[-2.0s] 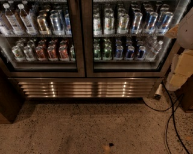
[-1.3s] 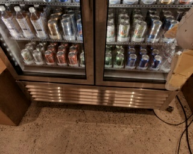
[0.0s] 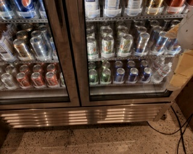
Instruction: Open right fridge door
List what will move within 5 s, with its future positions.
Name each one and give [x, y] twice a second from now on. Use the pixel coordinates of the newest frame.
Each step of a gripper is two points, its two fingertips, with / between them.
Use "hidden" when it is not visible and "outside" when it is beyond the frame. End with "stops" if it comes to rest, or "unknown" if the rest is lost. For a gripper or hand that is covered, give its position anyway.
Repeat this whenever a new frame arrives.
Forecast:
glass fridge door with steel frame: [132, 50] [136, 52] [140, 54] [142, 56] stops
robot gripper: [166, 35]/[170, 88] [165, 32]/[169, 85] [164, 30]/[168, 82] [162, 27]/[166, 76] [159, 25]/[161, 65] [162, 29]/[161, 77] [161, 35]/[161, 83] [164, 37]/[168, 82] [165, 42]/[175, 90] [158, 40]/[171, 86] [150, 39]/[165, 84]

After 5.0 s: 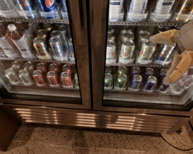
robot gripper: [150, 39]/[165, 84] [136, 37]/[155, 85] [131, 37]/[152, 86] [128, 37]/[151, 86] [122, 37]/[148, 83] [124, 36]/[146, 82] [126, 32]/[143, 78] [127, 27]/[141, 74] [123, 24]/[138, 71] [115, 22]/[131, 69] [106, 18]/[124, 67]

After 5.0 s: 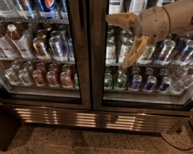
glass fridge door with steel frame: [142, 56] [142, 56] [142, 56] [142, 56] [142, 56] [143, 56] [146, 58] stops
robot gripper: [106, 18]/[124, 67] [104, 28]/[120, 73] [103, 28]/[119, 73] [105, 27]/[115, 74] [105, 27]/[112, 75] [98, 24]/[105, 73] [97, 22]/[101, 72] [98, 22]/[98, 67] [98, 22]/[93, 56] [98, 22]/[94, 45] [97, 23]/[95, 39]

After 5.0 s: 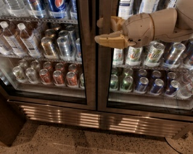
glass fridge door with steel frame: [146, 58] [143, 56] [138, 51] stops
robot gripper: [97, 23]/[95, 39] [94, 21]/[92, 36] [87, 16]/[87, 33] [87, 16]/[86, 32] [87, 16]/[87, 32] [87, 16]/[87, 40] [88, 14]/[97, 56] [85, 13]/[93, 54] [81, 13]/[90, 53] [81, 13]/[90, 53] [81, 14]/[90, 54]

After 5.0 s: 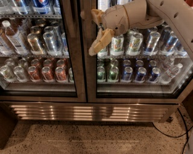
glass fridge door with steel frame: [138, 51] [138, 51] [138, 51] [138, 51] [138, 51] [137, 49] [137, 48] [137, 46] [137, 44] stops
robot gripper: [81, 14]/[90, 54] [81, 16]/[91, 55] [81, 17]/[88, 49] [81, 17]/[84, 41] [81, 18]/[80, 32] [80, 22]/[80, 32] [81, 22]/[80, 33] [83, 20]/[80, 33] [85, 18]/[81, 33] [85, 19]/[81, 34] [85, 18]/[81, 35]

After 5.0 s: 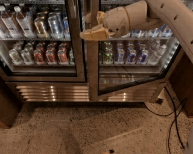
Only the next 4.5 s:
robot gripper: [85, 18]/[81, 35] [85, 18]/[86, 42] [85, 19]/[91, 48] [86, 18]/[96, 53] [88, 17]/[99, 53] [105, 17]/[110, 55] [109, 17]/[110, 56] [106, 16]/[106, 56] [103, 14]/[100, 56] [101, 14]/[96, 58]

